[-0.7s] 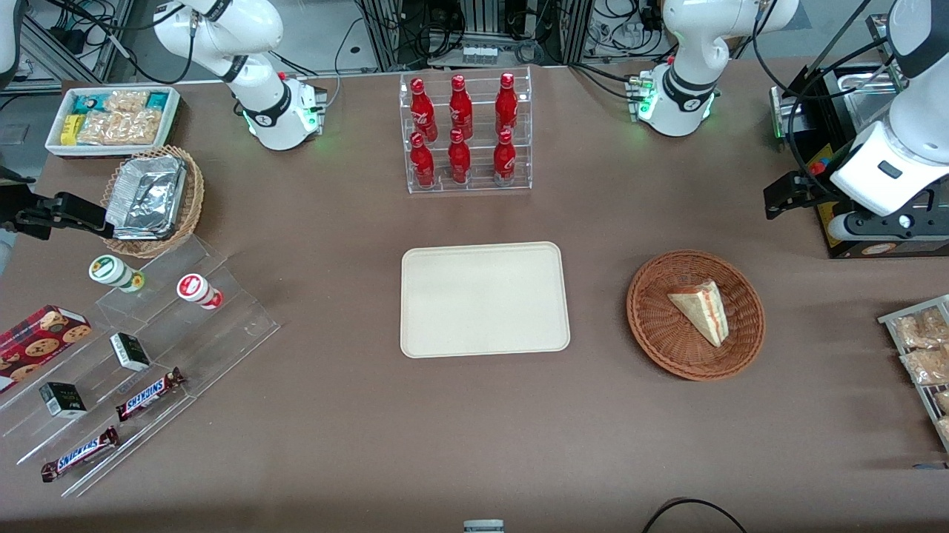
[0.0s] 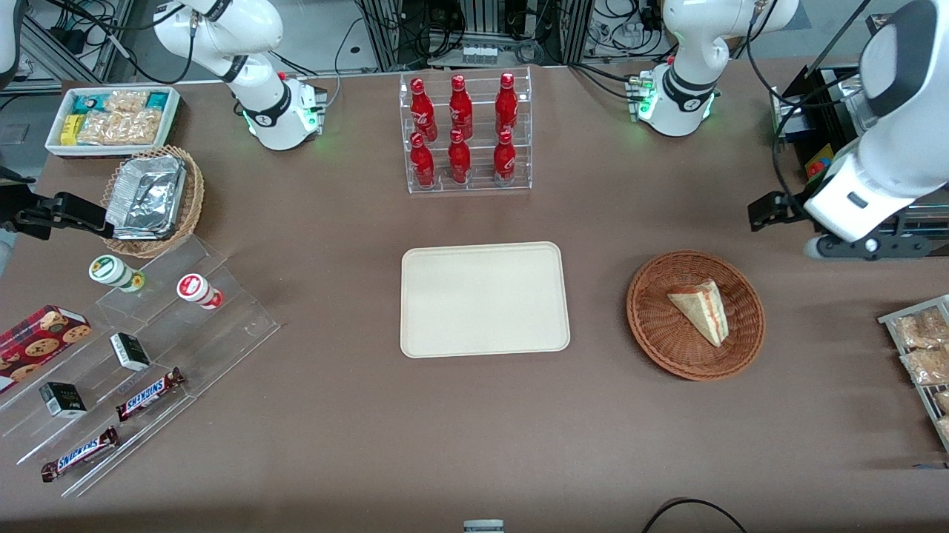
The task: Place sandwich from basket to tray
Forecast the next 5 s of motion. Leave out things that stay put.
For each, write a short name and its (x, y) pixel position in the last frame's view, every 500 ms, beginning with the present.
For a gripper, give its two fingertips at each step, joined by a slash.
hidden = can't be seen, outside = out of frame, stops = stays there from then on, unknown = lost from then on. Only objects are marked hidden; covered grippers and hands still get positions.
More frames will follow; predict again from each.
triangular sandwich: (703, 311) (703, 311) (703, 311) (703, 311) (703, 311) (703, 311) (703, 311) (702, 310) (670, 311) (623, 312) (576, 313)
gripper: (754, 226)/(813, 226) (723, 257)/(774, 258) (707, 275)/(753, 275) (710, 291)/(752, 283) (706, 303)/(734, 278) (698, 305)/(722, 279) (691, 309)/(715, 283) (694, 304)/(706, 292) (696, 298)/(702, 294) (646, 289)/(652, 286) (569, 291)/(576, 288)

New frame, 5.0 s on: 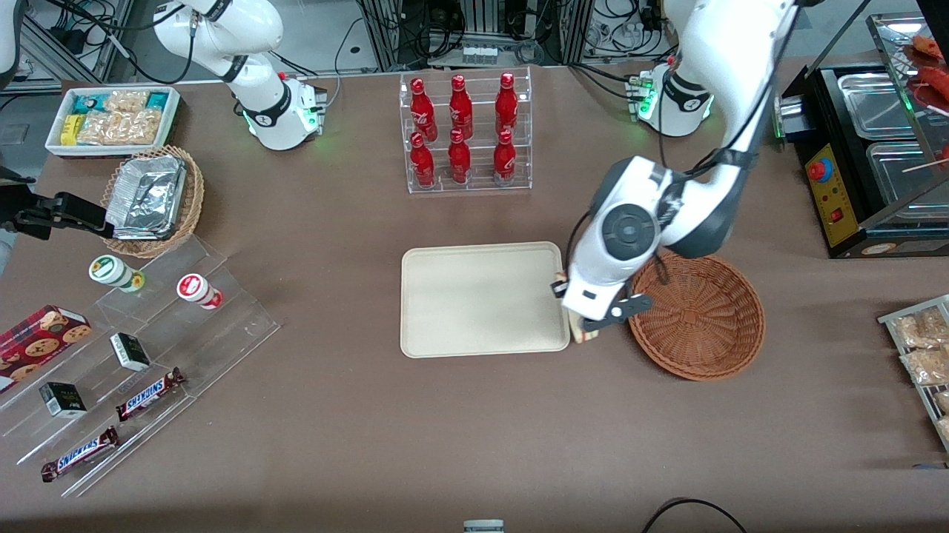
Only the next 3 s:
triangular sandwich: (580, 314) (533, 308) (488, 302) stops
gripper: (575, 290)/(581, 288) (511, 285)/(518, 282) (481, 284)/(488, 281) (478, 288)/(484, 284) (461, 294)/(490, 278) (494, 281)/(536, 260) (576, 291)/(622, 272)

